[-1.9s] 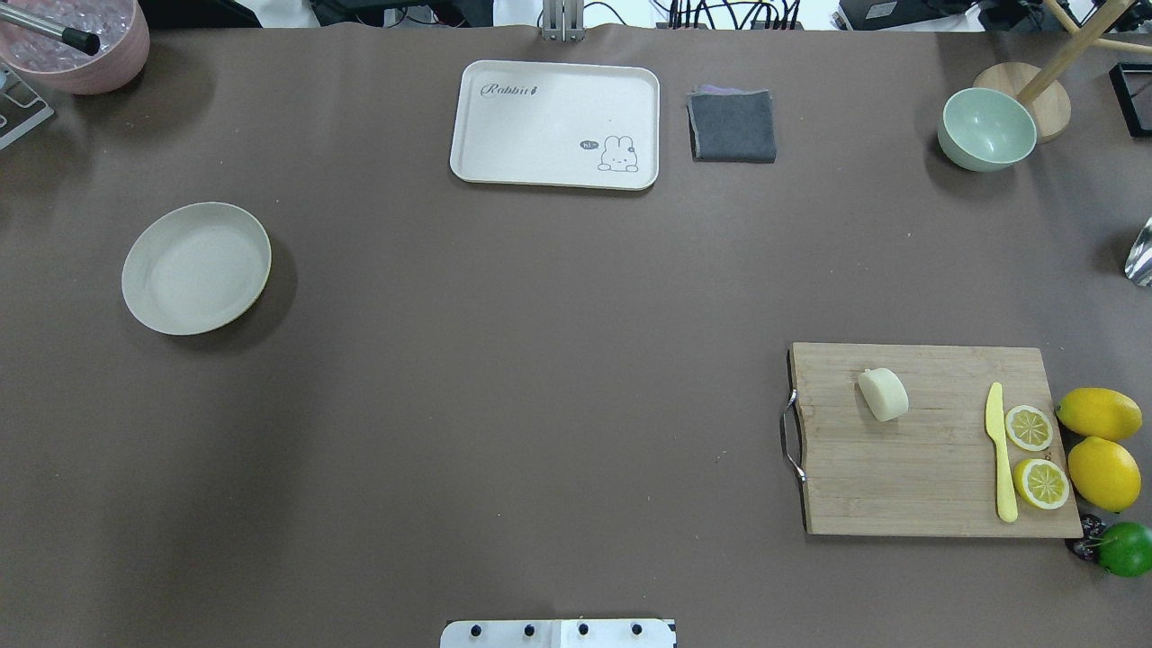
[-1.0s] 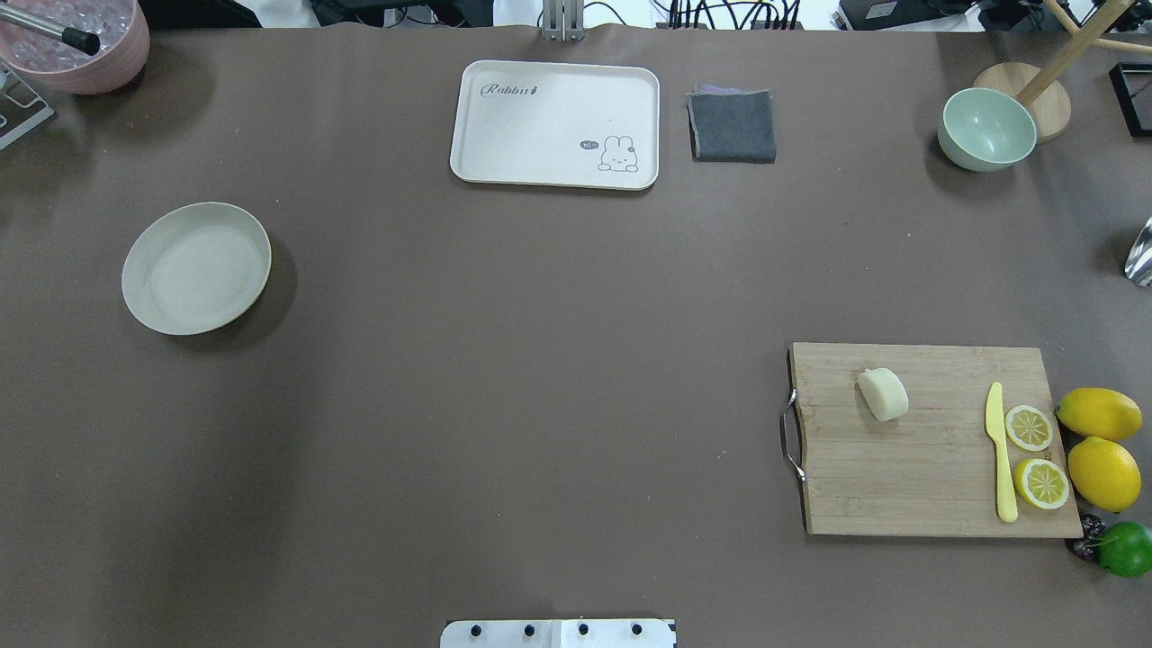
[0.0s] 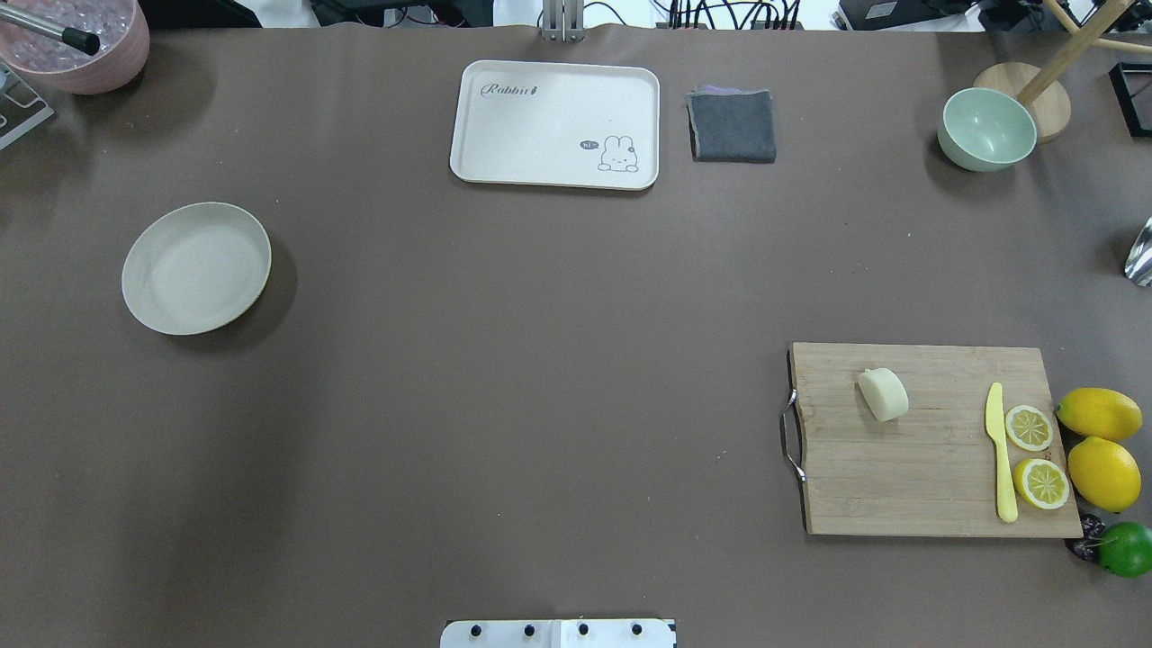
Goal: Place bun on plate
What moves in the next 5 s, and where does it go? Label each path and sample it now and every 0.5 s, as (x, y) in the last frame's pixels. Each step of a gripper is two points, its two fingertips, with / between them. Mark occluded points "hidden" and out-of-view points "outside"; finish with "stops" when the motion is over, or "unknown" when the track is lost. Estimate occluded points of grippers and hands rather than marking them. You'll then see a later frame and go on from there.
round white plate: (196, 268) (196, 268) (196, 268) (196, 268) (196, 268) (196, 268) (196, 268) (196, 268) (196, 270) (220, 264) (306, 260)
robot's left gripper: outside outside outside outside outside outside/(54, 257) (65, 252)/(120, 262) (109, 271)/(156, 278) (126, 275)/(151, 279) (151, 267)/(155, 267) (227, 245)/(230, 245)
robot's right gripper: outside outside outside outside outside outside outside outside outside outside (1094, 255)/outside

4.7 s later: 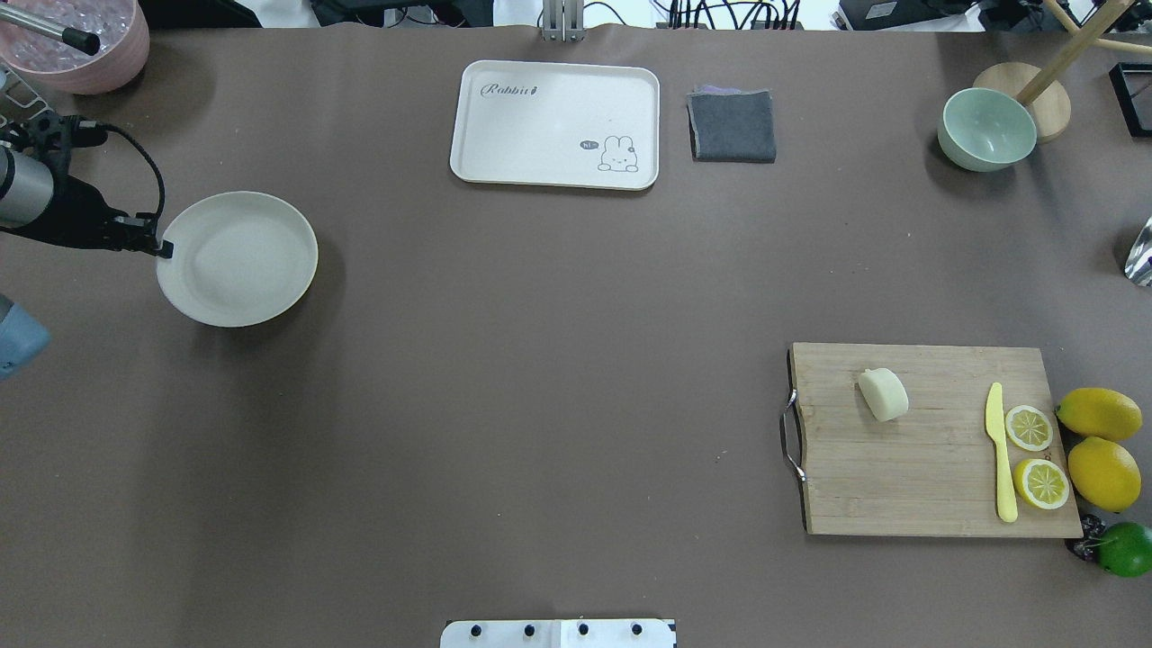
round white plate: (238, 259) (364, 261) (483, 292) (536, 343) (569, 380) stops
white steamed bun: (882, 392) (882, 392) (882, 392) (882, 392) (882, 392) (882, 392) (881, 392) (877, 386) (874, 381) (821, 359) (670, 338)
robot's left gripper: (175, 252)/(179, 252) (285, 249)/(287, 248) (409, 297)/(412, 296) (478, 362)/(481, 362) (494, 381)/(497, 381) (494, 382)/(497, 382) (493, 382)/(496, 382) (492, 383)/(496, 382) (465, 375)/(516, 369) (369, 345)/(432, 335) (244, 342)/(308, 341)
robot's right gripper: outside (1038, 263)/(1107, 256) (935, 300)/(1008, 293) (892, 348)/(961, 335) (864, 375)/(928, 357) (858, 386)/(917, 368) (861, 397)/(913, 381) (868, 398)/(902, 387) (864, 395)/(889, 387) (815, 356)/(840, 350) (652, 330)/(680, 329)

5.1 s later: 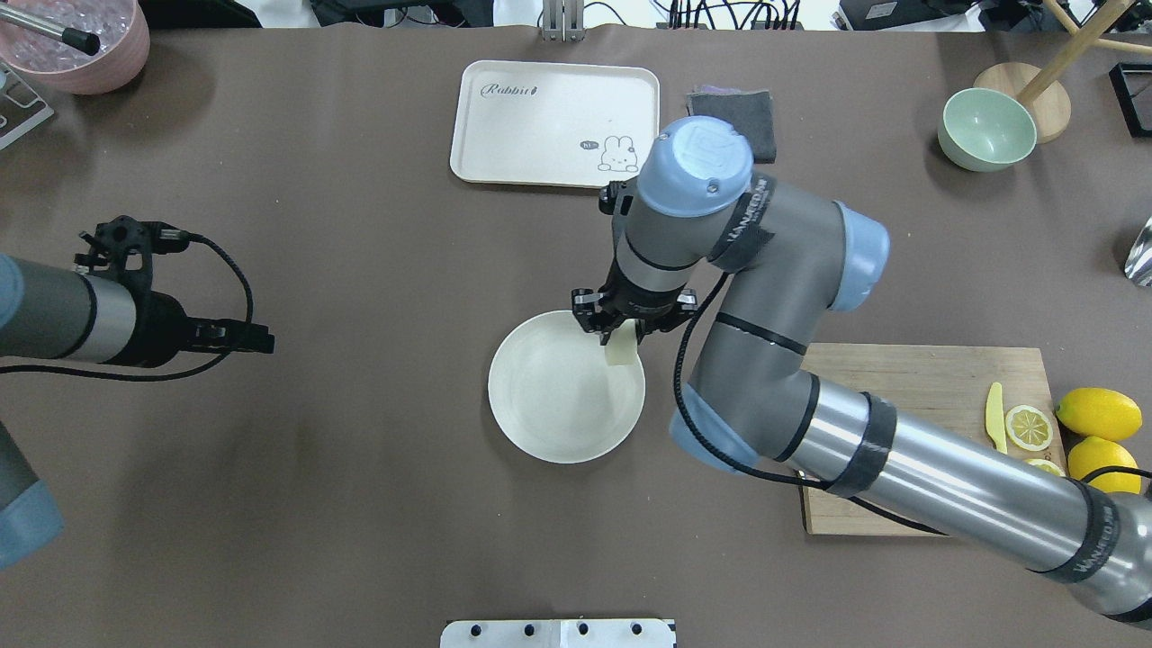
white steamed bun: (621, 340) (576, 374) (569, 383) stops
robot's left gripper: (211, 343)/(274, 344) (149, 346)/(208, 351) (145, 343)/(204, 347) (105, 331)/(165, 336) outside outside outside outside outside outside outside
robot's right gripper: (609, 338)/(638, 338) (559, 374)/(588, 374) (552, 382)/(594, 383) (582, 348)/(652, 350) (803, 268)/(872, 260) (1080, 245)/(1141, 223) outside outside stops

